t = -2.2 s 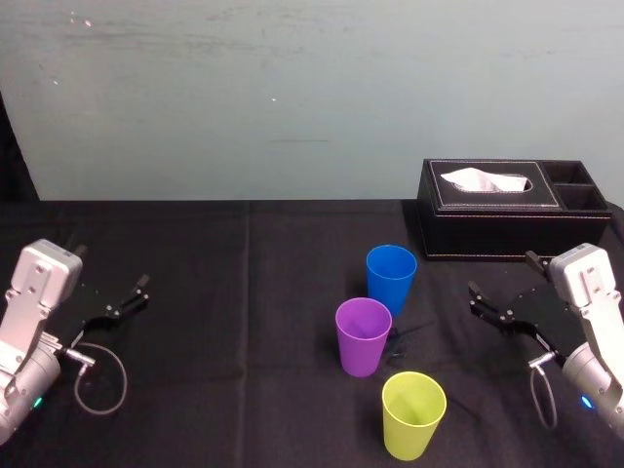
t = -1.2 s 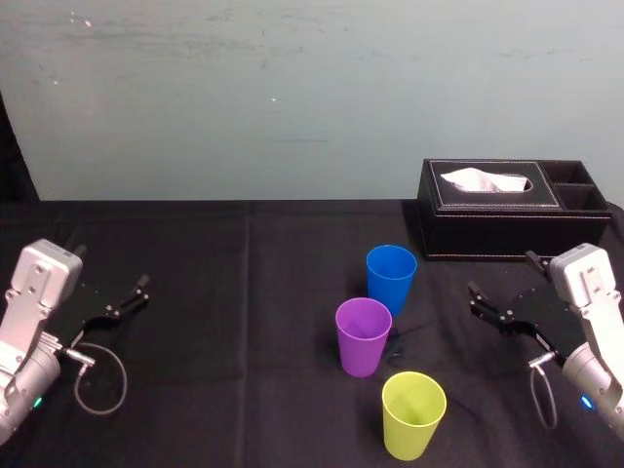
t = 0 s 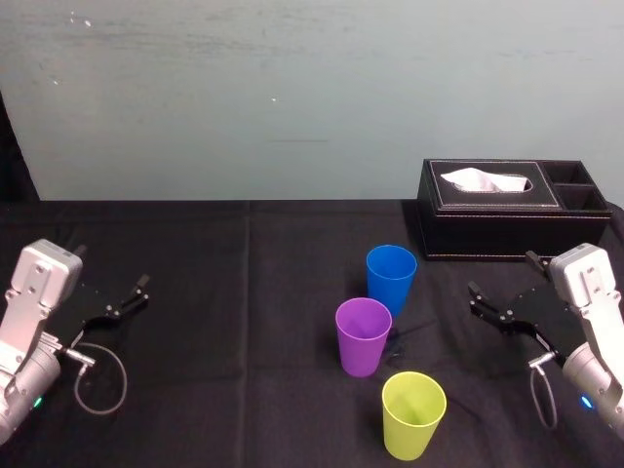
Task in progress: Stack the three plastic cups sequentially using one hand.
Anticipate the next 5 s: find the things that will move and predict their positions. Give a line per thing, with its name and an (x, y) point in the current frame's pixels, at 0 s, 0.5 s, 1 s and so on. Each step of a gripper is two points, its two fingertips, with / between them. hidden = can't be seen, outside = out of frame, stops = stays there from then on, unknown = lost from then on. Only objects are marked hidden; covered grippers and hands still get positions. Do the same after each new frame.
lime green plastic cup: (412, 414) (412, 414) (412, 414) (412, 414) (411, 414) (409, 413) (407, 412) (409, 410) (410, 409) (410, 409) (413, 388)
right gripper: (471, 284)/(528, 254) (479, 288)/(536, 258) (479, 348)/(532, 315) (449, 419)/(501, 378) (424, 459)/(474, 414) (404, 452)/(456, 411) (384, 445)/(438, 408) (384, 434)/(438, 400) (382, 426)/(436, 394) (378, 423)/(430, 391) (382, 399)/(433, 369)

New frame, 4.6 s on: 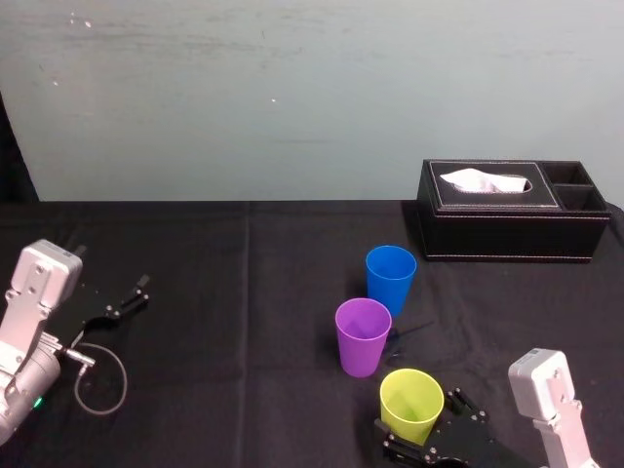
lime green plastic cup: (410, 409) (414, 382) (417, 355) (419, 268) (407, 233) (400, 229) (398, 230) (396, 233) (395, 238) (393, 246) (392, 257)
right gripper: (377, 422)/(429, 390) (383, 393)/(433, 363) (389, 364)/(438, 336) (391, 272)/(439, 248) (381, 233)/(428, 211) (375, 229)/(420, 208) (374, 230)/(418, 209) (372, 233)/(416, 211) (371, 238)/(414, 216) (369, 244)/(413, 222) (369, 246)/(413, 224)

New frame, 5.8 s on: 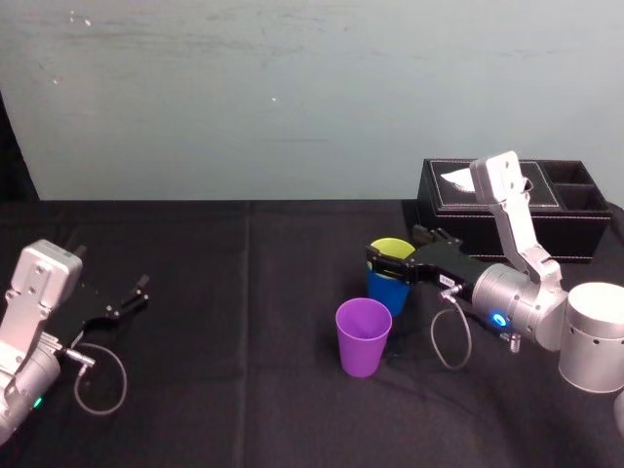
right gripper: (369, 250)/(414, 229) (381, 282)/(429, 256) (398, 339)/(448, 307) (392, 390)/(440, 351) (372, 396)/(422, 356) (359, 382)/(410, 343) (350, 372)/(400, 335) (346, 365)/(394, 331) (338, 352)/(385, 322) (333, 340)/(380, 313) (331, 337)/(374, 309)

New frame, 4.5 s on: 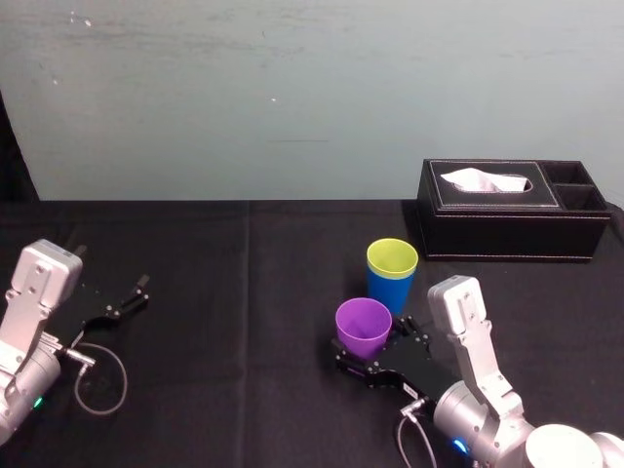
purple plastic cup: (363, 336) (363, 334) (367, 332) (367, 331) (367, 330) (369, 317) (378, 279) (388, 251) (397, 223) (398, 223) (398, 230)
right gripper: (333, 340)/(380, 313) (331, 337)/(374, 309) (334, 334)/(379, 310) (335, 333)/(379, 310) (336, 332)/(380, 309) (338, 319)/(384, 295) (347, 282)/(395, 258) (357, 254)/(404, 231) (367, 225)/(413, 203) (368, 225)/(414, 203) (368, 233)/(413, 210)

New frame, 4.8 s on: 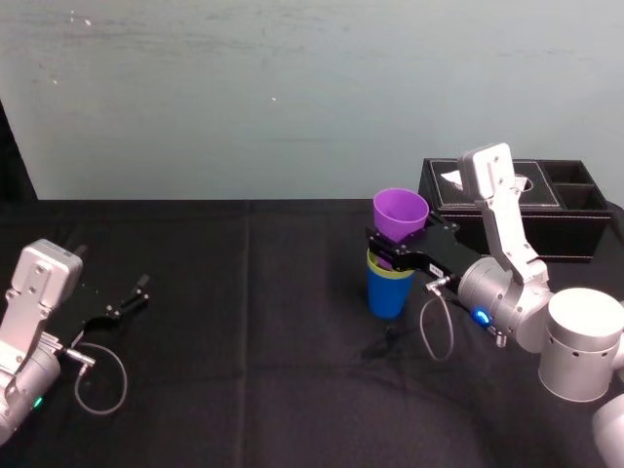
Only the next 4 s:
purple plastic cup: (398, 227) (398, 235) (392, 268) stops
right gripper: (368, 229)/(413, 207) (369, 239)/(413, 214) (363, 237)/(415, 214) (368, 221)/(421, 197) (401, 275)/(455, 246) (406, 319)/(460, 291) (409, 345)/(464, 318) stops

